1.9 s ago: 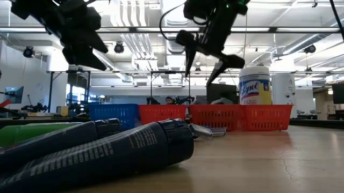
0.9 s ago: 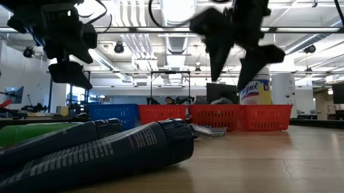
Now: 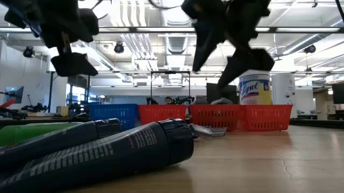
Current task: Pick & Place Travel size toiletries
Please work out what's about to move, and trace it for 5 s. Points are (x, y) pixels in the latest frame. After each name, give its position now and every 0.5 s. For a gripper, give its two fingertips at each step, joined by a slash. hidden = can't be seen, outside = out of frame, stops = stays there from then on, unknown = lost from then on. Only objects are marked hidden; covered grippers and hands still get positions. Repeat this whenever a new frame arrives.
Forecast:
razor with dark handle: (181, 132) (181, 132) (181, 132) (180, 133) (180, 134) (181, 121) (175, 95) (143, 65) (114, 83) hidden hidden
robot's left gripper: (97, 72)/(93, 41) (148, 80)/(136, 75) (164, 115)/(151, 118) (162, 130)/(149, 134) (166, 135)/(153, 138) (161, 137)/(159, 137) (163, 95)/(162, 95) (125, 65)/(126, 64) (108, 86)/(110, 84) (111, 106)/(113, 105) (115, 107)/(123, 102)
robot's right gripper: (195, 72)/(216, 87) (218, 50)/(241, 63) (222, 49)/(247, 63) (224, 55)/(249, 67) (227, 59)/(249, 70) (230, 61)/(249, 70) (232, 62)/(249, 70) (233, 61)/(251, 69) (228, 56)/(248, 66) (219, 48)/(241, 63) (219, 47)/(243, 63)

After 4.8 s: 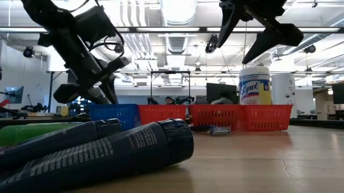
razor with dark handle: (209, 130) (209, 130) (209, 130) (210, 118) (212, 88) (211, 60) (196, 41) (181, 23) (170, 10) (167, 8) (160, 20)
robot's left gripper: (115, 109)/(120, 106) (127, 77)/(134, 69) (125, 31)/(128, 17) (114, 40)/(116, 26) (112, 40)/(113, 27) (103, 24)/(89, 12) (130, 35)/(109, 34) (153, 28)/(137, 32) (159, 35)/(152, 38) (157, 37)/(155, 38) (148, 51)/(147, 51)
robot's right gripper: (219, 48)/(242, 63) (221, 47)/(246, 65) (204, 104)/(224, 110) (202, 133)/(215, 134) (206, 122)/(207, 122) (196, 49)/(197, 51) (180, 25)/(181, 28) (171, 15)/(173, 18) (168, 7)/(169, 10) (166, 3)/(167, 6) outside/(171, 15)

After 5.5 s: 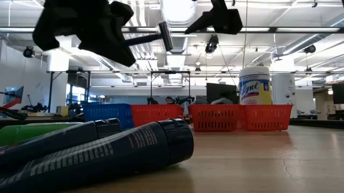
razor with dark handle: (147, 39) (116, 56) (114, 77) hidden hidden hidden hidden hidden hidden hidden hidden
green toiletry tube: (52, 135) (52, 135) (52, 135) (52, 135) (52, 135) (52, 135) (52, 135) (52, 135) (64, 135) (91, 98) (121, 35)
robot's left gripper: (134, 61)/(132, 62) (99, 65)/(100, 64) (107, 93)/(108, 91) (111, 99)/(114, 97) (121, 81)/(125, 78) (70, 67)/(63, 53) (23, 101)/outside (56, 126)/(14, 116) (71, 150)/(46, 151) (82, 146)/(61, 152) (123, 36)/(117, 27)
robot's right gripper: outside/(186, 31) (201, 7)/(219, 27) (198, 17)/(213, 34) (199, 19)/(212, 33) (199, 17)/(213, 34) (212, 32)/(231, 54) (224, 36)/(252, 66) (224, 34)/(254, 68) (232, 32)/(263, 68) (216, 11)/(242, 53) outside/(187, 24)

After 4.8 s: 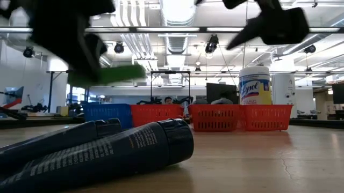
green toiletry tube: (107, 76) (133, 14) (145, 12) (190, 32) (235, 51) (259, 76) hidden hidden hidden hidden hidden
robot's left gripper: (106, 84)/(98, 80) (134, 28)/(130, 20) (145, 25)/(142, 17) (146, 28)/(143, 21) (122, 44)/(115, 31) (121, 45)/(115, 33) (120, 47)/(114, 36) (114, 55)/(105, 39) (136, 89)/(154, 64) (147, 123)/(187, 115) (144, 145)/(167, 151)
robot's right gripper: (200, 7)/(226, 47) outside/(166, 16) outside/(164, 21) (154, 8)/(160, 19) (216, 31)/(222, 36) (258, 67)/(264, 68) (249, 90)/(263, 91) (237, 74)/(259, 78) (282, 61)/(313, 66) (335, 50)/outside outside

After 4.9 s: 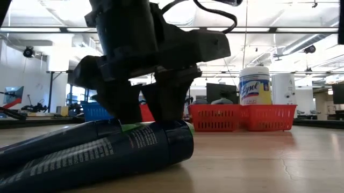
green toiletry tube: (150, 134) (164, 78) (191, 44) (222, 16) (238, 16) (242, 33) (246, 48) hidden hidden hidden hidden
robot's left gripper: (140, 148)/(172, 155) (146, 111)/(155, 116) (192, 3)/outside (223, 17)/(231, 11) (227, 17)/(236, 11) (224, 20)/(234, 14) (185, 54)/(193, 54) (151, 94)/(158, 90) (115, 81)/(123, 69) (78, 72)/(68, 46) (45, 77)/(7, 40)
robot's right gripper: outside (325, 12)/(343, 32) outside outside/(259, 14) outside/(255, 14) (246, 3)/(249, 12) (257, 46)/(261, 50) (268, 80)/(274, 82) (260, 95)/(271, 96) (255, 72)/(273, 80) (268, 59)/(288, 74)

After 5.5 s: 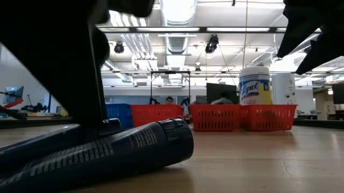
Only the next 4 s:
dark navy toiletry tube: (53, 144) (49, 144) (109, 90) hidden hidden hidden hidden hidden hidden
dark shave butter tube: (98, 157) (104, 158) (121, 160) (121, 160) (121, 160) (121, 160) (121, 160) (97, 155) (65, 150)
robot's left gripper: (100, 121)/(91, 123) (103, 150)/(98, 162) (143, 100)/(144, 100) (171, 68)/(178, 64) (158, 95)/(172, 89) (148, 70)/(168, 59) (121, 98)/(159, 79) (118, 141)/(173, 132) (118, 156)/(137, 157)
robot's right gripper: (280, 57)/(297, 73) (284, 56)/(300, 72) (287, 62)/(305, 75) (278, 59)/(300, 73) (278, 59)/(301, 73) (283, 62)/(306, 76) (286, 64)/(307, 76) (295, 63)/(315, 76) (296, 63)/(315, 76)

